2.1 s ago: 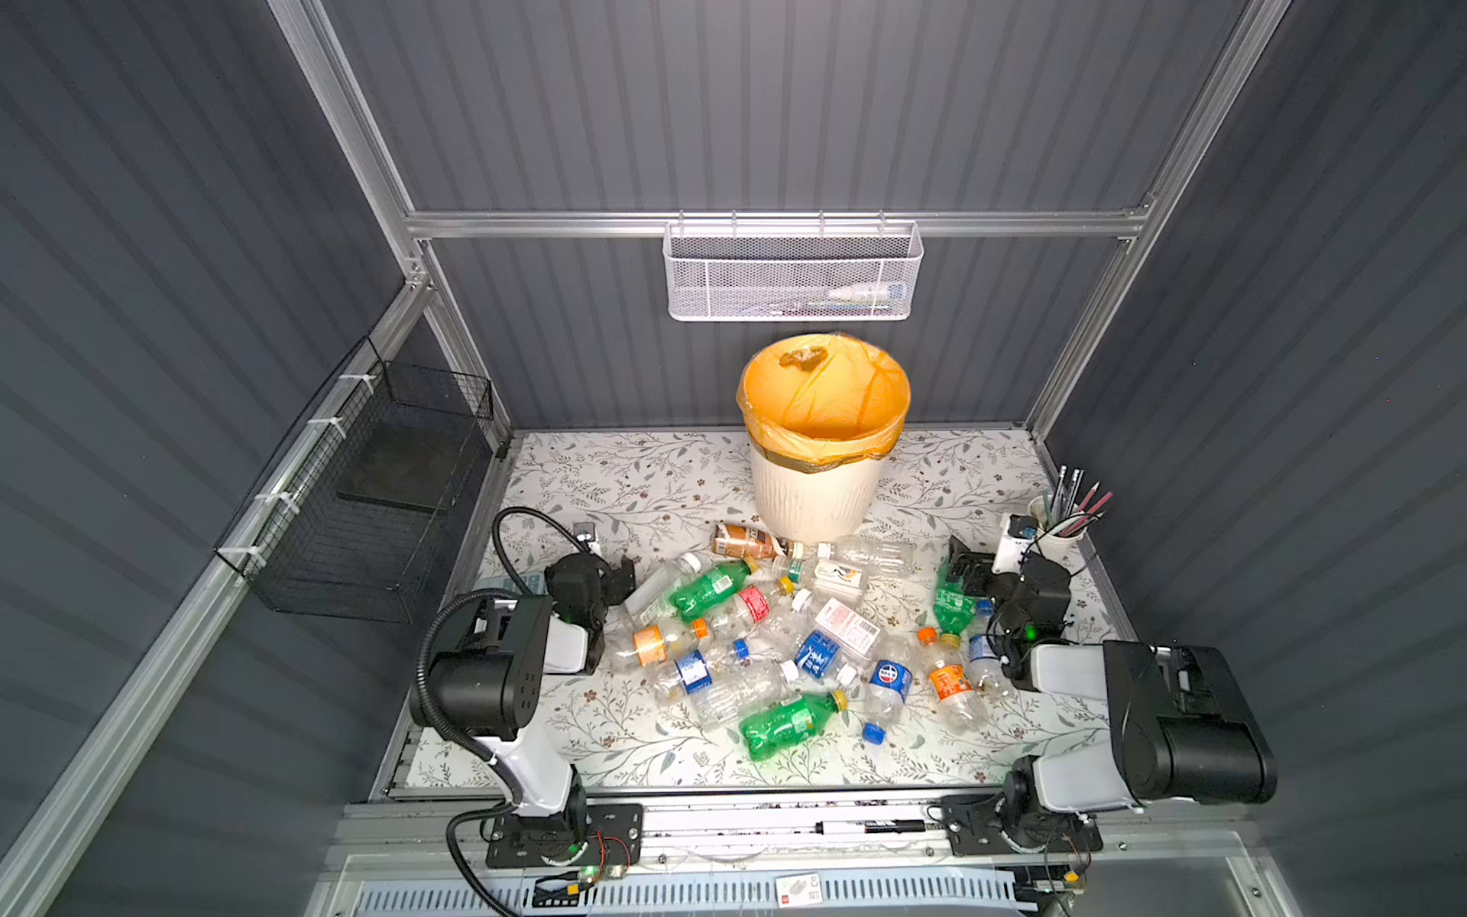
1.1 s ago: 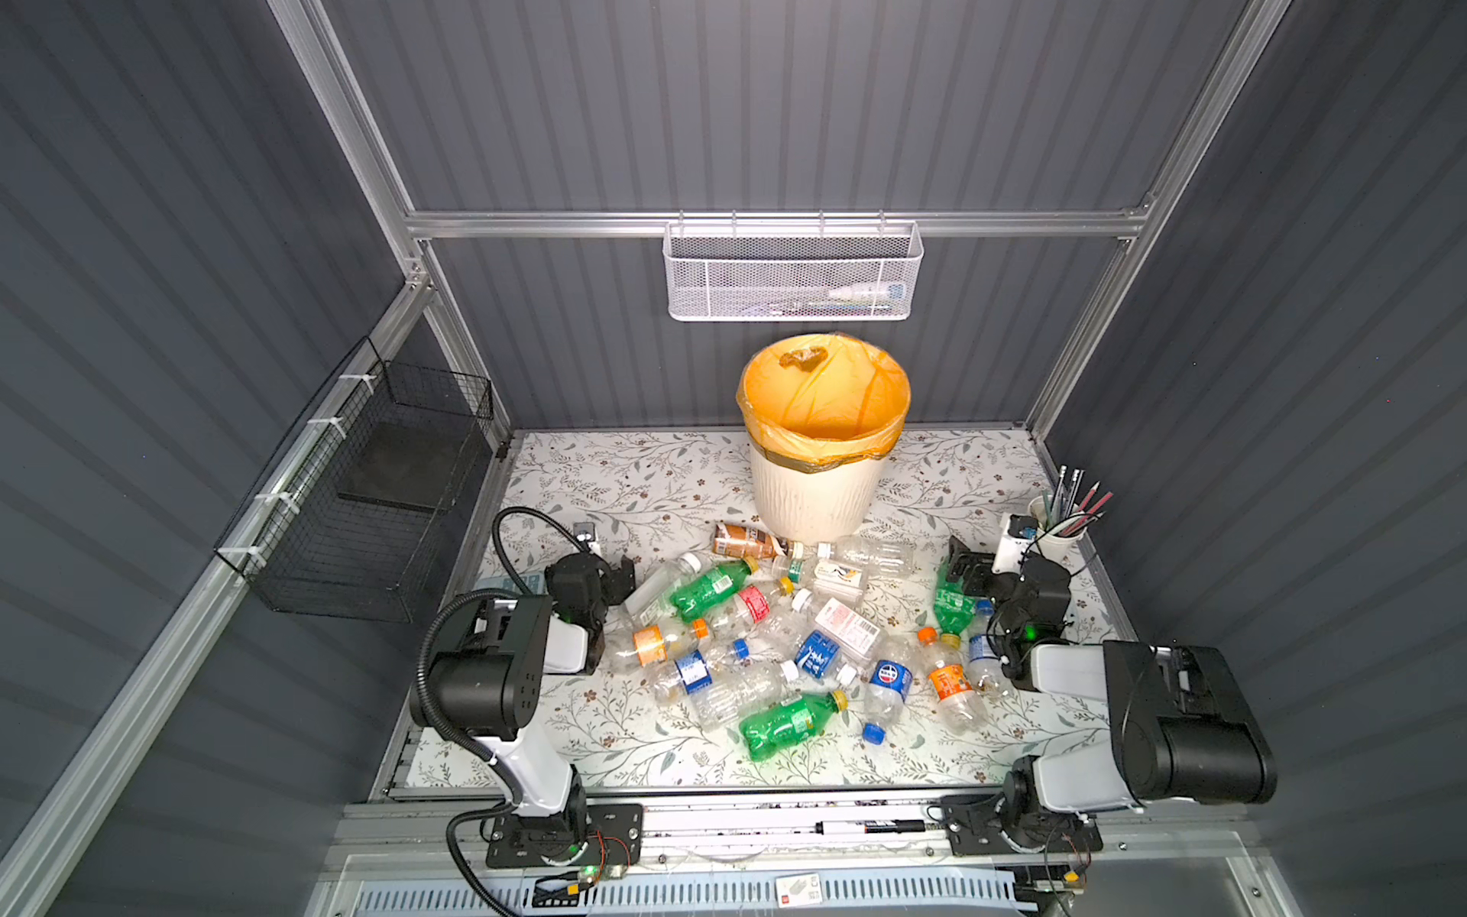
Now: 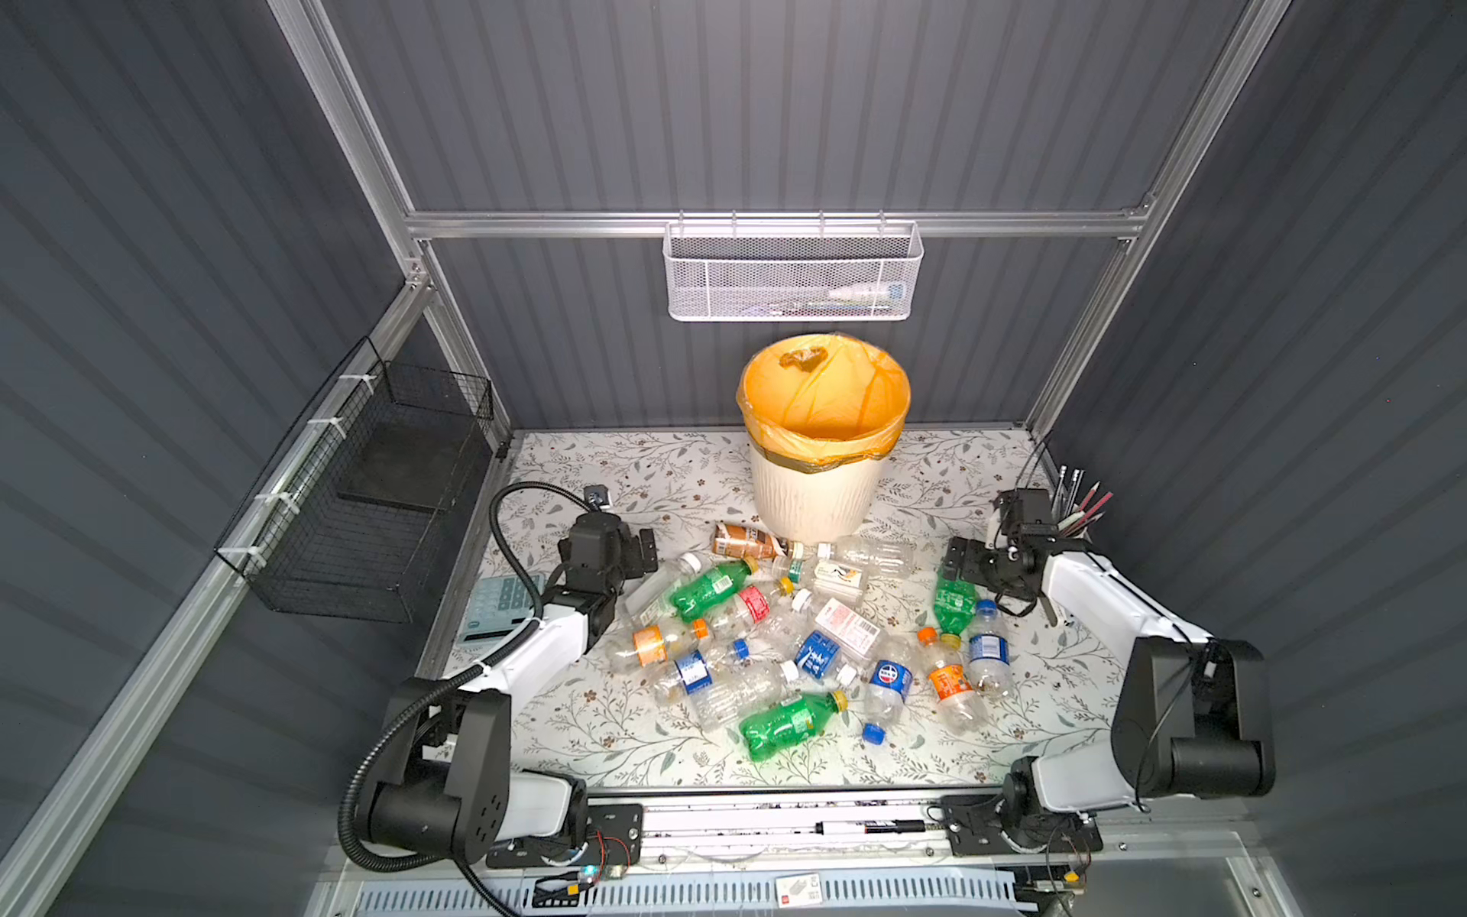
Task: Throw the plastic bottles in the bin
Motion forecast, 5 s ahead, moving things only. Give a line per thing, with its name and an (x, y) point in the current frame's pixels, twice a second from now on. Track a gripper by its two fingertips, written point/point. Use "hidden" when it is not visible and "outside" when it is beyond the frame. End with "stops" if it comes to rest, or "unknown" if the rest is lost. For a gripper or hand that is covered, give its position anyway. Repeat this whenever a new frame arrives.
green soda bottle: (954, 598) (952, 598) (952, 592) (1016, 494) (946, 402) hidden hidden hidden hidden hidden hidden
clear water bottle with blue cap: (988, 649) (988, 649) (988, 649) (988, 649) (988, 649) (988, 649) (985, 649) (981, 647) (977, 643) (992, 599) (1039, 385)
right gripper: (942, 569)/(956, 541) (933, 575)/(968, 568) (933, 568)/(973, 572) (1004, 492)/(1042, 478) (945, 389)/(972, 358) (888, 420)/(901, 388) (943, 557)/(967, 529) (955, 629)/(994, 616) (954, 636)/(997, 639) (972, 599)/(1011, 606) (1020, 409)/(1058, 398)

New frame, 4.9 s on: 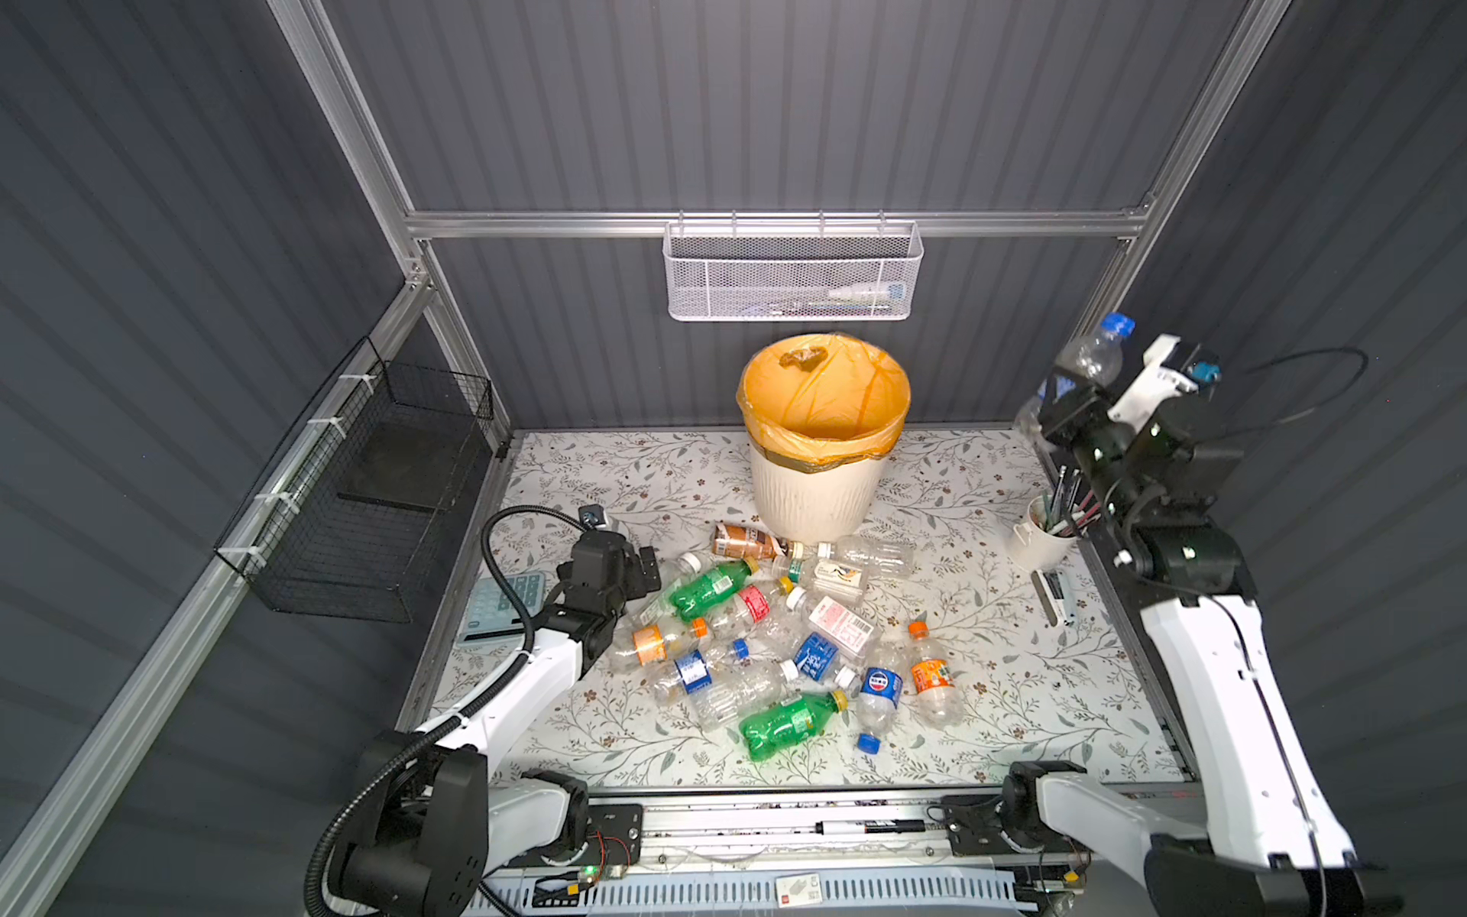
clear water bottle with blue cap: (1075, 378) (805, 426) hidden hidden hidden hidden hidden hidden hidden hidden hidden
clear bottle with orange label and cap: (931, 674) (931, 674) (931, 674) (931, 674) (936, 680) (969, 615) (996, 436) (814, 408) hidden hidden hidden
left gripper: (628, 552)/(653, 552) (630, 555)/(656, 555) (665, 566)/(693, 571) (681, 572)/(711, 580) (683, 573)/(713, 582) (680, 573)/(710, 582) (680, 574)/(710, 583) (692, 579)/(727, 592) (727, 598)/(783, 620) (790, 658)/(824, 746) (809, 680)/(805, 761)
right gripper: (1045, 413)/(1089, 406) (855, 383)/(860, 351) (899, 529)/(909, 495) (918, 632)/(939, 605) (917, 674)/(956, 671) (949, 622)/(988, 628) (980, 458)/(1015, 443) (860, 404)/(864, 371) (932, 519)/(941, 487) (958, 573)/(967, 544) (958, 575)/(967, 545)

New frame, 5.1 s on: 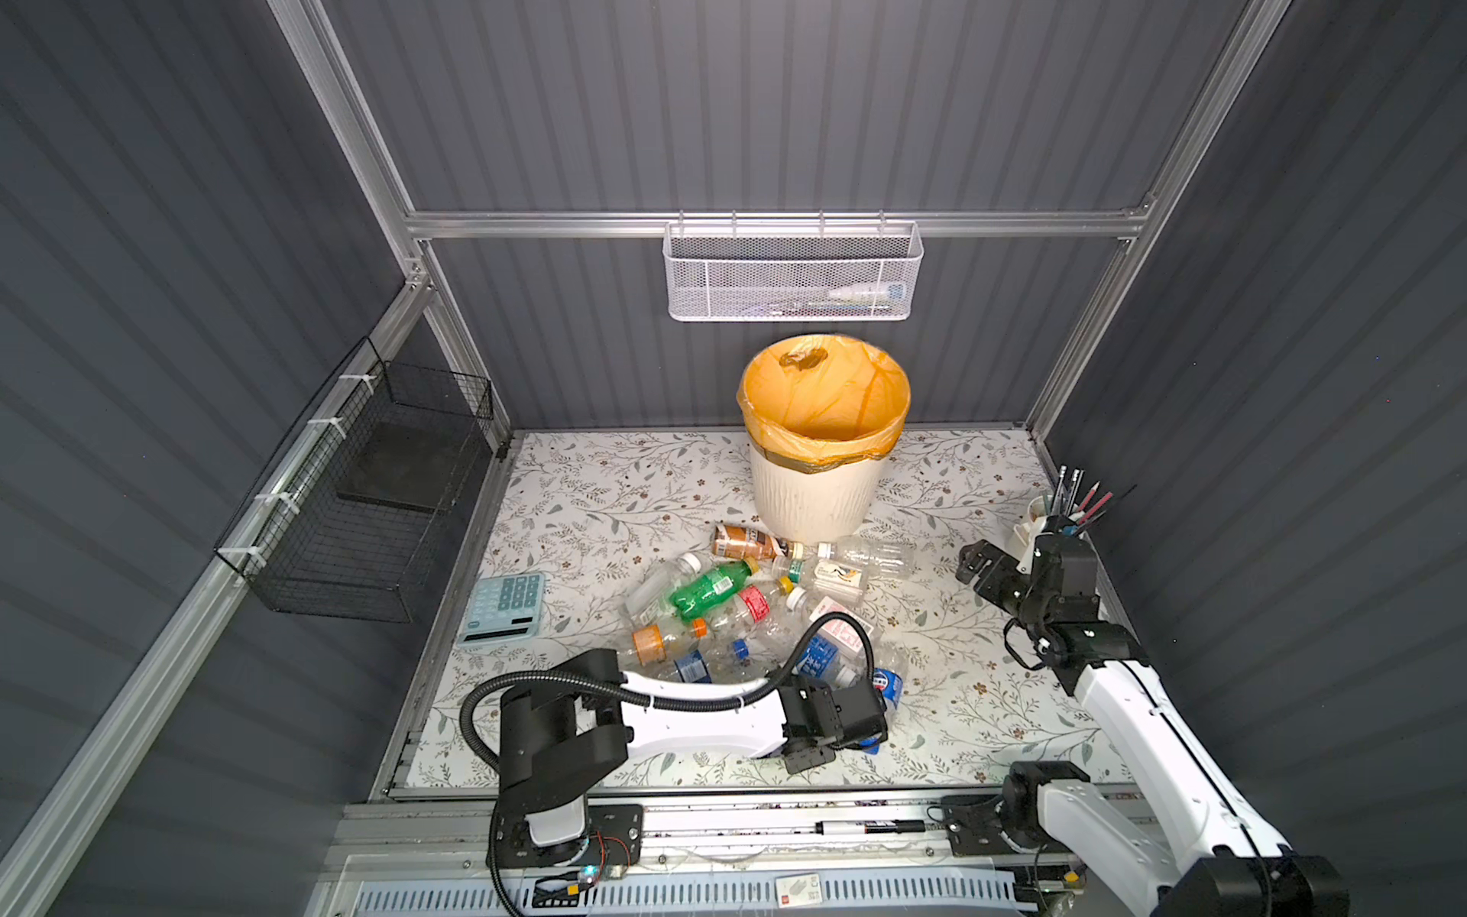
green soda bottle: hidden hidden hidden (815, 414) (844, 390) hidden hidden hidden hidden hidden hidden
clear Pepsi bottle with blue cap: (880, 695) (880, 695) (879, 695) (878, 695) (878, 695) (878, 695) (878, 695) (891, 691) (935, 617) (997, 399) (828, 410)
left gripper: (811, 683)/(802, 763) (811, 685)/(804, 763) (788, 587)/(817, 646) (785, 413)/(837, 438) (816, 370)/(864, 366) (778, 399)/(827, 382) (743, 447)/(789, 433) (731, 479)/(775, 470) (714, 511)/(757, 506) (704, 558)/(743, 567) (719, 582)/(754, 613)
right gripper: (958, 575)/(967, 546) (960, 580)/(969, 550) (964, 578)/(973, 547) (966, 575)/(973, 544) (958, 587)/(960, 554) (922, 632)/(931, 606) (866, 679)/(899, 667) (873, 679)/(912, 688) (916, 608)/(951, 610) (985, 426)/(1006, 384) (874, 426)/(877, 391)

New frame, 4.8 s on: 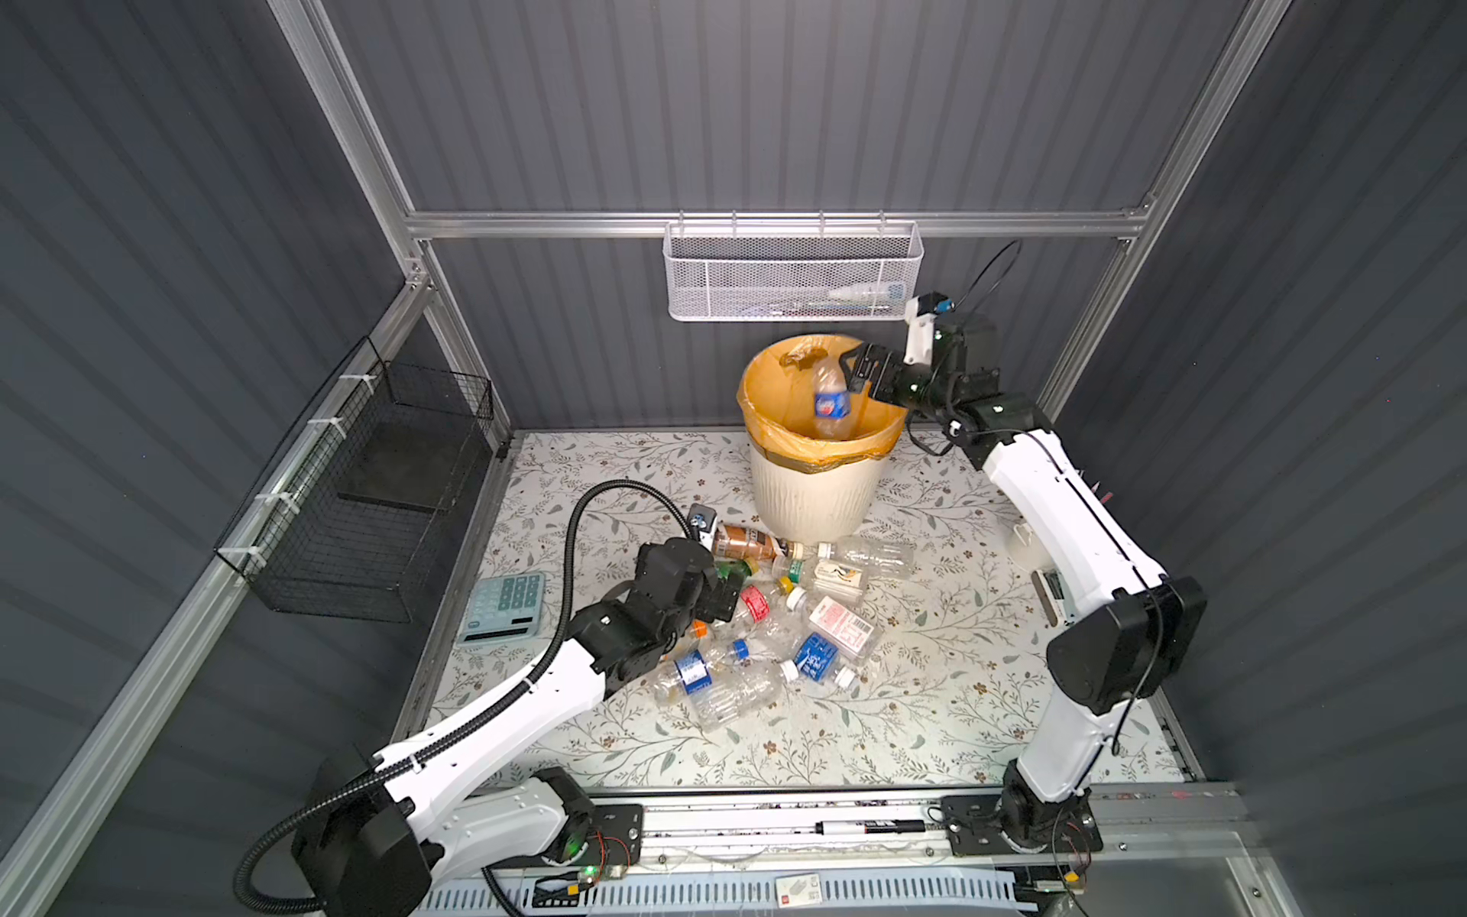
clear Pepsi bottle with blue cap: (832, 399) (821, 428) (820, 436) (821, 436) (821, 436) (821, 436) (821, 436) (821, 436) hidden (821, 436) hidden
clear unlabelled bottle with white cap: (740, 692) (740, 692) (740, 696) (745, 704) (750, 709) (756, 695) (785, 548) (824, 447) hidden (809, 431) (809, 431)
left gripper: (706, 571)/(743, 582) (739, 600)/(772, 660) (747, 648)/(771, 720) (751, 676)/(771, 740) (755, 684)/(773, 741) (755, 672)/(773, 725) (758, 516)/(810, 554) (818, 398)/(865, 397) (797, 388)/(842, 378) (722, 502)/(760, 498) (647, 537)/(693, 535)
right gripper: (848, 385)/(850, 351) (913, 488)/(917, 452) (944, 556)/(950, 523) (951, 578)/(958, 545) (954, 579)/(961, 547) (957, 576)/(963, 546) (958, 574)/(962, 542) (960, 582)/(961, 547) (953, 599)/(950, 560) (878, 635)/(873, 596) (791, 664)/(809, 630)

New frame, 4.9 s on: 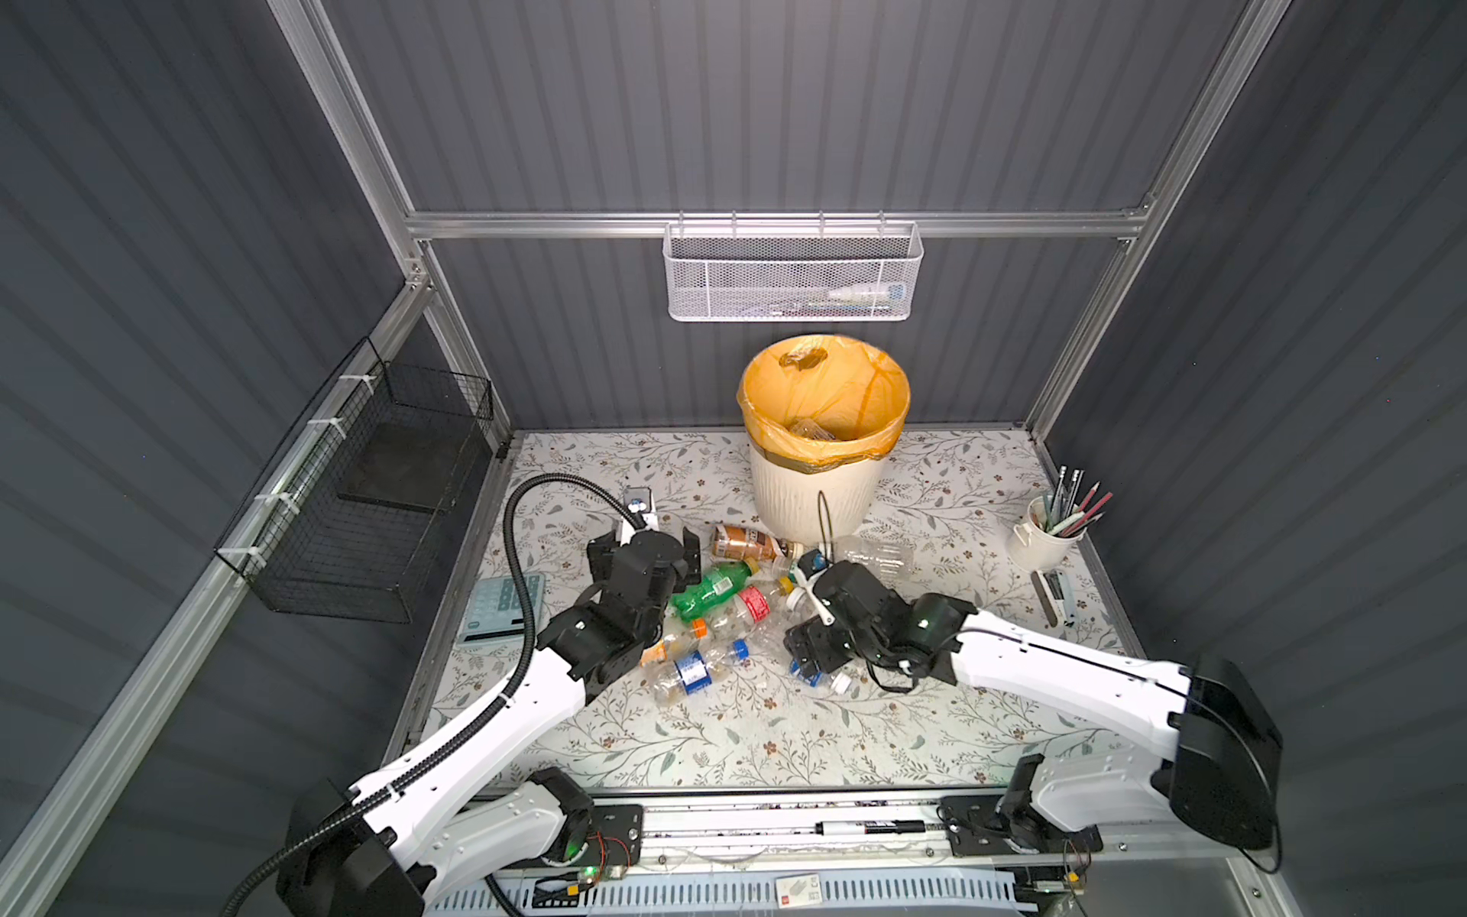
blue-label bottle with white cap: (807, 658) (805, 660) (802, 663) (814, 649) (958, 436) (844, 371) (829, 409) (821, 431) stops
small blue-label bottle with blue cap: (697, 669) (697, 669) (697, 669) (697, 669) (697, 669) (697, 669) (697, 669) (697, 671) (696, 678) (697, 634) (703, 510)
left gripper: (649, 534)/(694, 532) (633, 555)/(681, 552) (626, 564)/(674, 564) (628, 564)/(676, 564) (651, 566)/(692, 573) (674, 573)/(711, 587) (710, 585)/(731, 636) (725, 612)/(739, 681) (713, 647)/(732, 707) (704, 611)/(731, 660) (687, 499)/(736, 541)
right gripper: (793, 663)/(809, 628) (779, 671)/(809, 638) (775, 674)/(811, 646) (795, 656)/(825, 628) (928, 449)/(990, 456) (828, 394)/(839, 360) (885, 487)/(888, 447) (926, 554)/(925, 512) (936, 572)/(938, 530) stops

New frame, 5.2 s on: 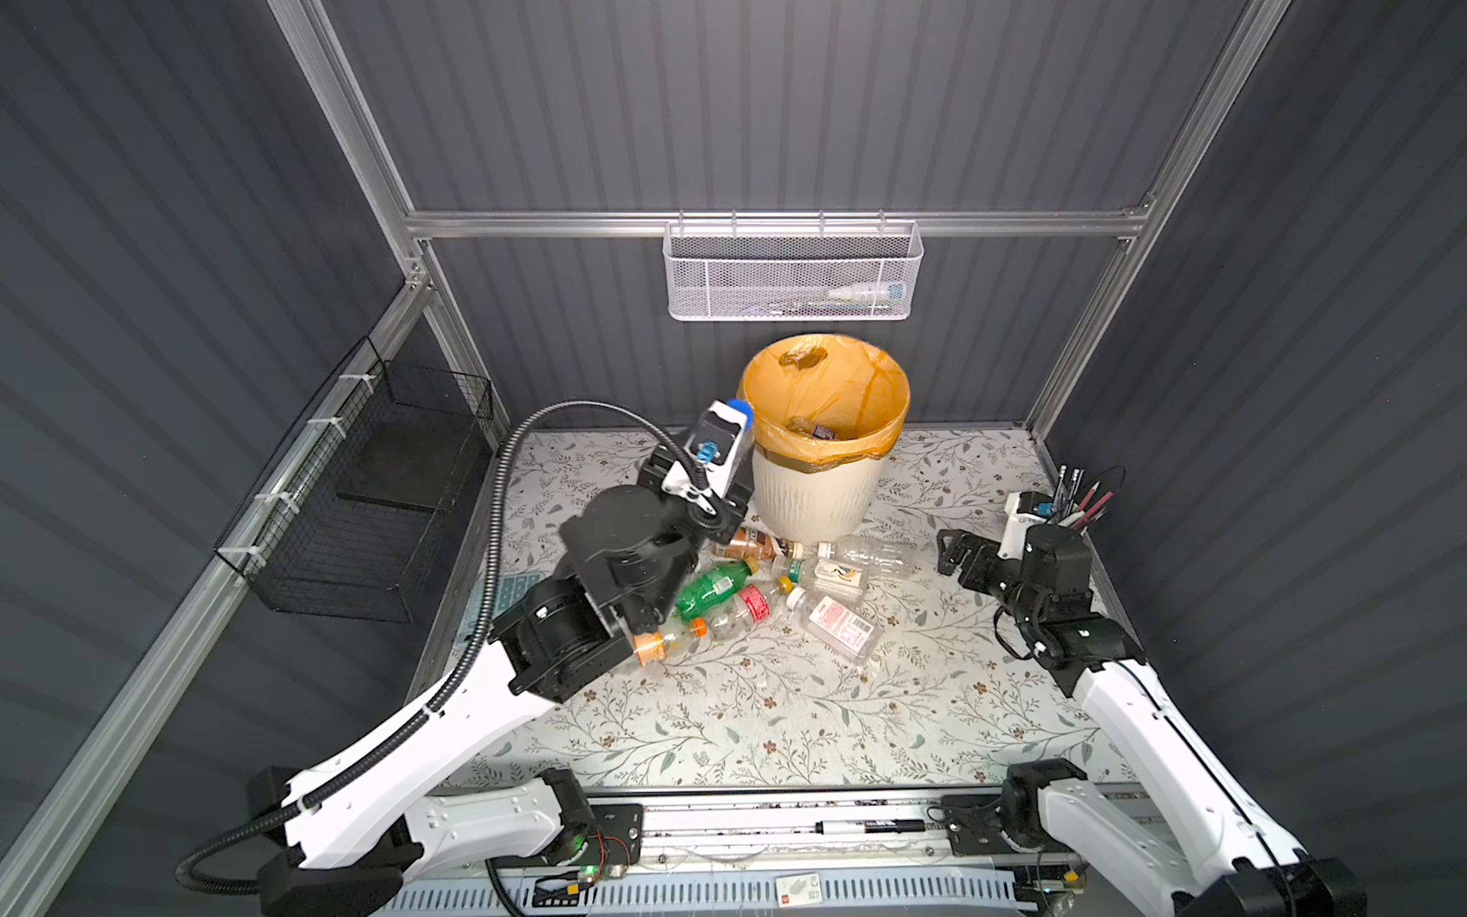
small blue-label bottle with blue cap: (706, 461) (830, 385) (841, 415) (839, 415) (839, 415) (839, 415) (839, 415) (839, 415) hidden hidden (839, 417)
clear bottle with pink-white label: (841, 626) (841, 626) (841, 626) (841, 626) (839, 630) (836, 634) (833, 639) (833, 604) (824, 512) (814, 420) (786, 415)
left gripper: (681, 454)/(738, 493) (821, 365)/(869, 358) (800, 387)/(848, 376) (731, 516)/(773, 502) (672, 543)/(713, 532) (662, 552)/(704, 540) (651, 558)/(694, 547) (654, 562)/(696, 553) (668, 569)/(708, 569) (683, 575)/(720, 585) (713, 578)/(749, 598)
right gripper: (940, 573)/(940, 532) (940, 578)/(940, 534) (928, 598)/(926, 555) (844, 630)/(834, 587) (816, 649)/(846, 614) (814, 652)/(847, 621) (814, 655)/(848, 629) (820, 619)/(850, 592) (832, 531)/(842, 499) (844, 442)/(834, 406) (910, 488)/(908, 440)

